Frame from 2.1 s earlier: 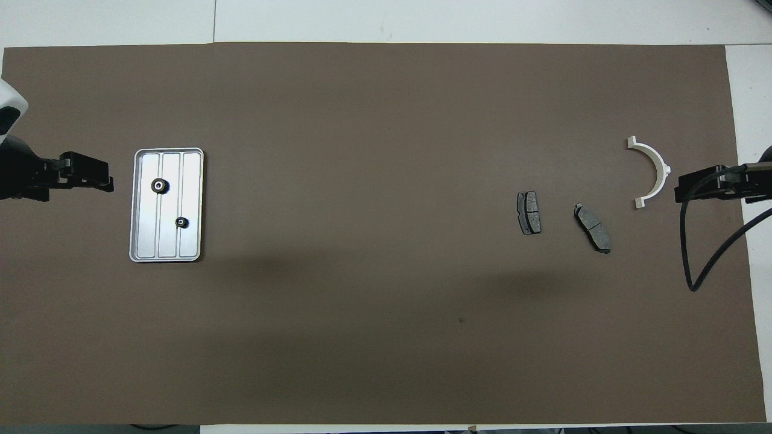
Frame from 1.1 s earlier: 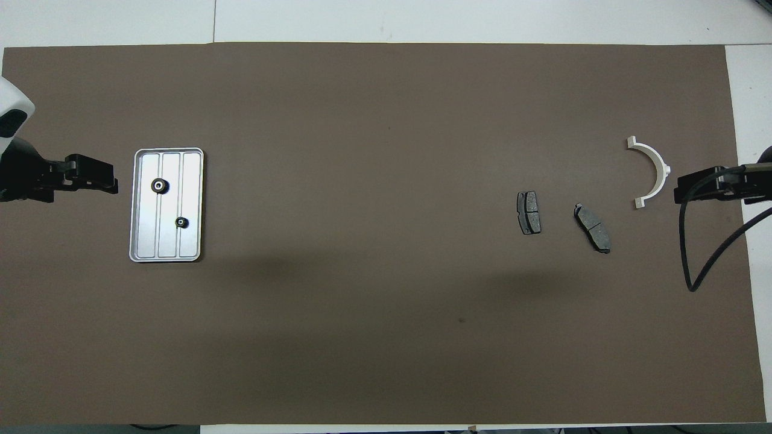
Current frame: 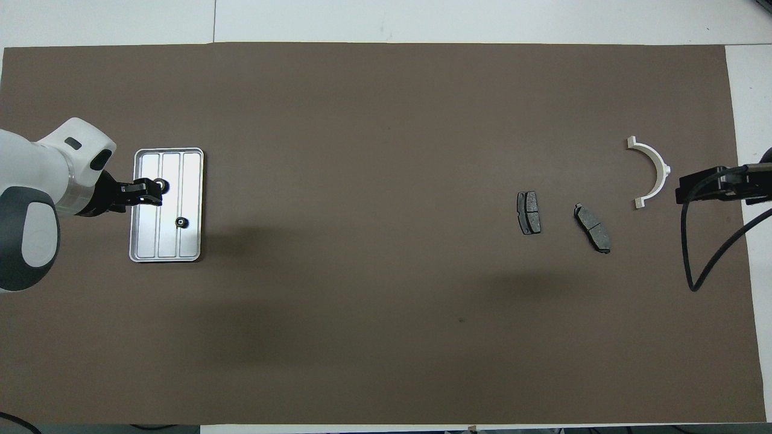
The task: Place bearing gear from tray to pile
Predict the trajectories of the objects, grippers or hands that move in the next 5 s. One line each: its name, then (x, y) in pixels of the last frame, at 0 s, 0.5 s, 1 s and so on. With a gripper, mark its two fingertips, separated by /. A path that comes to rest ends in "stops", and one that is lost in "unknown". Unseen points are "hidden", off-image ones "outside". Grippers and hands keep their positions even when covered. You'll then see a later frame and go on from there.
small black bearing gear: (181, 222) (181, 222) (181, 222) (181, 222) (181, 222) (181, 222) (181, 217) (227, 193) hidden hidden hidden
robot's left gripper: (157, 197)/(120, 205) (175, 202)/(152, 207) (183, 213)/(160, 218) (187, 218)/(165, 223) (188, 218)/(166, 223) (188, 218)/(169, 222) (183, 218)/(173, 221) (212, 189)/(201, 193) (323, 186)/(314, 192) (369, 192)/(360, 198) (369, 198)/(361, 204)
robot's right gripper: (748, 196)/(681, 195) (748, 197)/(682, 196) (748, 198)/(683, 197) (747, 199)/(682, 197) (747, 199)/(681, 198) (743, 200)/(678, 198) (742, 201)/(677, 199) (740, 201)/(675, 198) (730, 194)/(665, 192) stops

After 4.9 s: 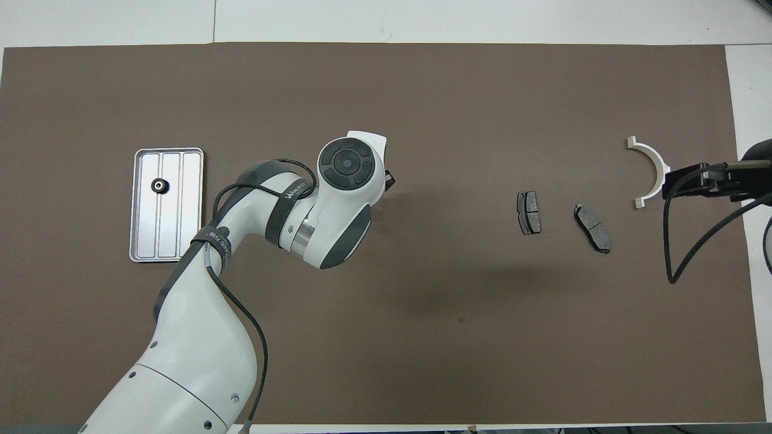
robot's left gripper: (369, 197)/(360, 202) (369, 201)/(360, 207) (375, 196)/(353, 211) (342, 173)/(306, 198) (261, 162)/(221, 179) (187, 161)/(146, 169) (159, 165)/(123, 170) (169, 173)/(134, 177) (172, 177)/(138, 182) (173, 182)/(142, 186) (166, 182)/(150, 184)
robot's right gripper: (732, 193)/(668, 191) (725, 196)/(662, 194) (723, 198)/(660, 197) (726, 195)/(665, 192) (646, 145)/(589, 146) (508, 158)/(455, 156) (412, 190)/(361, 186) (382, 201)/(337, 197) (385, 198)/(341, 194) (398, 209)/(355, 209) (391, 207)/(349, 206)

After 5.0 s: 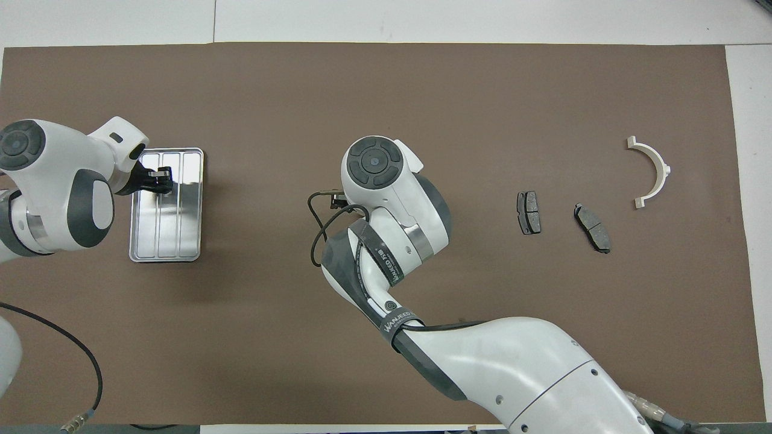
larger black bearing gear: (160, 186) (161, 184) (162, 181) (162, 181) (162, 181) (162, 181) (161, 178) (167, 173) (224, 170) (341, 177) hidden
robot's left gripper: (166, 182)/(150, 184) (166, 182)/(150, 184) (166, 176)/(151, 179) (166, 177)/(151, 180) (165, 177)/(150, 180) (165, 176)/(150, 180) (165, 173)/(150, 177) (166, 170)/(152, 174) (225, 161)/(210, 167) (358, 194)/(344, 202) (378, 189)/(365, 197)
robot's right gripper: (392, 207)/(350, 206) (389, 205)/(347, 203) (387, 205)/(346, 204) (382, 206)/(349, 206) (375, 206)/(351, 205) (375, 206)/(351, 205) (368, 205)/(357, 205) (404, 169)/(393, 169) (545, 120)/(533, 122) (614, 142)/(603, 144) (605, 157)/(595, 159)

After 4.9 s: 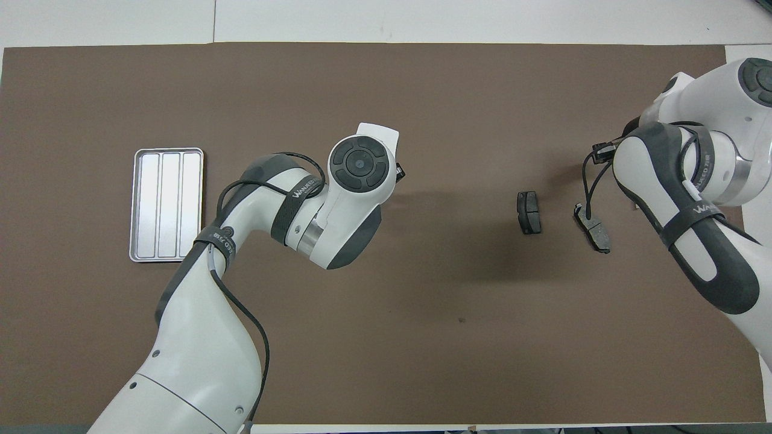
robot's left gripper: (377, 187)/(364, 195) (378, 188)/(365, 196) (375, 191)/(361, 200) (362, 169)/(327, 193) (247, 133)/(202, 163) (123, 141)/(66, 167) (92, 161)/(29, 184) (93, 177)/(30, 195) (91, 181)/(26, 199) (99, 182)/(37, 200) (102, 183)/(40, 200)
robot's right gripper: (607, 156)/(596, 158) (602, 162)/(592, 164) (606, 169)/(596, 171) (615, 166)/(590, 172) (633, 141)/(591, 152) (578, 124)/(530, 134) (483, 149)/(435, 154) (422, 148)/(379, 152) (391, 162)/(351, 166) (391, 179)/(353, 182) (388, 195)/(350, 197)

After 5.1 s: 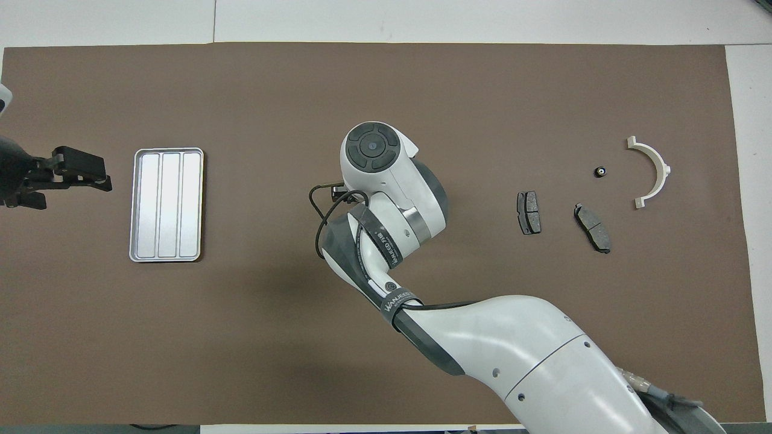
robot's right gripper: (389, 196)/(351, 198) (389, 196)/(351, 198) (385, 195)/(352, 197) (380, 196)/(356, 197) (376, 197)/(361, 197) (401, 173)/(386, 174) (520, 122)/(504, 126) (574, 142)/(559, 146) (565, 163)/(551, 166) (566, 172)/(547, 177) (598, 151)/(554, 162)

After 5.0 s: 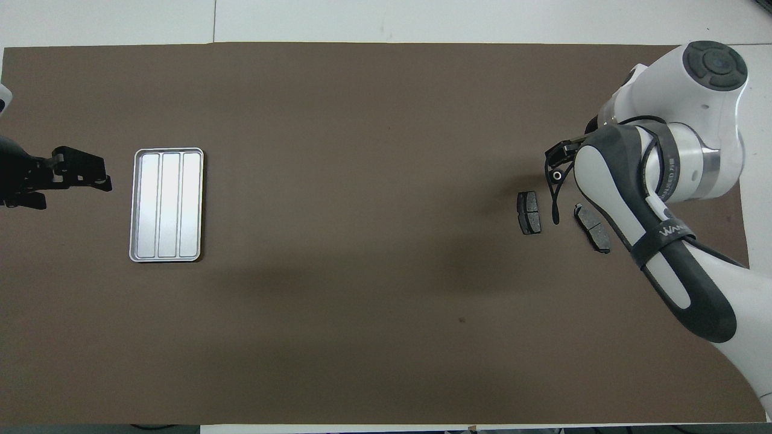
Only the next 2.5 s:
robot's right gripper: (595, 153)/(552, 164) (671, 149)/(613, 157) (733, 184)/(666, 190) (747, 189)/(681, 192) stops

